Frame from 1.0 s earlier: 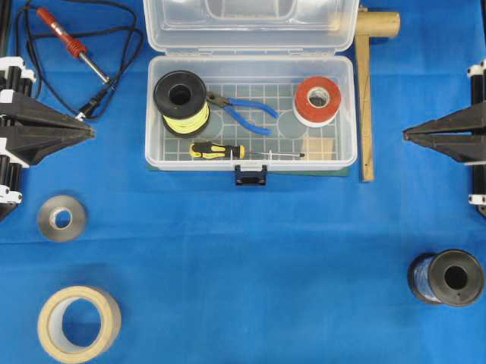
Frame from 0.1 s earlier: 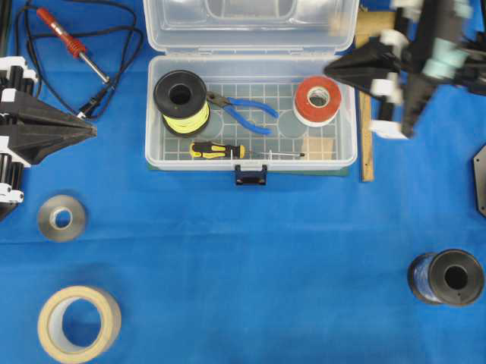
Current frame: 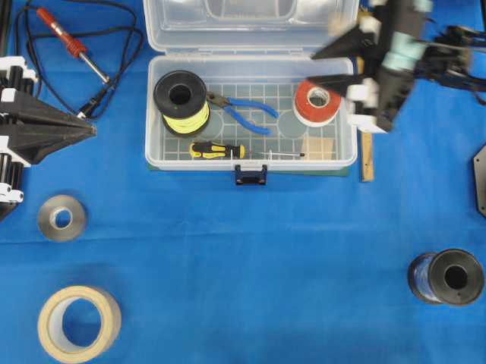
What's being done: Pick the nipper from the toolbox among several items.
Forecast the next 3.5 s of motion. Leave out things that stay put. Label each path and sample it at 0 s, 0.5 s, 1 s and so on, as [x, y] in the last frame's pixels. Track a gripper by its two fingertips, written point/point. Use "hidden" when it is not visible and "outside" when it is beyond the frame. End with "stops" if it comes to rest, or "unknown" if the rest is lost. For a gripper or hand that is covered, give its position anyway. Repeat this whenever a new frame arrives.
blue-handled nipper pliers: [238, 110] [238, 110] [237, 109] [245, 145] [252, 180] [257, 225] [247, 242] [247, 242]
robot's right gripper: [304, 86]/[313, 52] [252, 108]/[262, 71] [252, 110]/[257, 91] [254, 102]/[257, 92] [282, 83]/[285, 71] [280, 217]/[279, 204] [265, 239]/[266, 228] [271, 244]/[271, 196]

